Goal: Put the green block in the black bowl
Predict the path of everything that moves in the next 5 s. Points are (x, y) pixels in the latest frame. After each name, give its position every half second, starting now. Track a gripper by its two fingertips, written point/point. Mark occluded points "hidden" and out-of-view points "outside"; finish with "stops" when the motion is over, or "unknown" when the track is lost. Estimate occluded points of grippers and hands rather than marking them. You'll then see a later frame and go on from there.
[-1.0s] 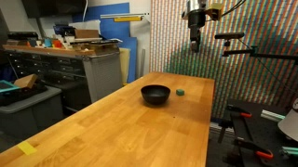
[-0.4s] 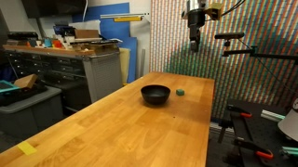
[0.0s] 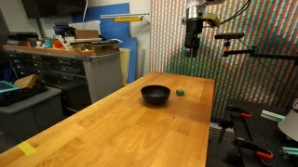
green block: (180, 92) (180, 92) (180, 92) (180, 92) (180, 92) (180, 92) (180, 92) (180, 92) (179, 87) (171, 78) (163, 86)
gripper: (194, 57)/(189, 57) (191, 62)/(182, 63) (190, 71)/(180, 72) (187, 79)/(176, 81) (188, 86)/(177, 88) (188, 90)/(177, 93) (184, 90)/(176, 92) (182, 91)/(177, 92) (181, 86)/(176, 87) (173, 75)/(169, 76) (163, 83)/(158, 85)

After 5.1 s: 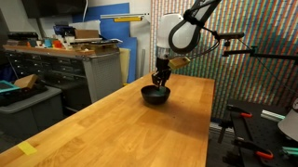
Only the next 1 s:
green block: (161, 89) (158, 95) (156, 96)
gripper: (162, 87)/(158, 90) (158, 96)/(154, 99) (159, 90)/(151, 95)

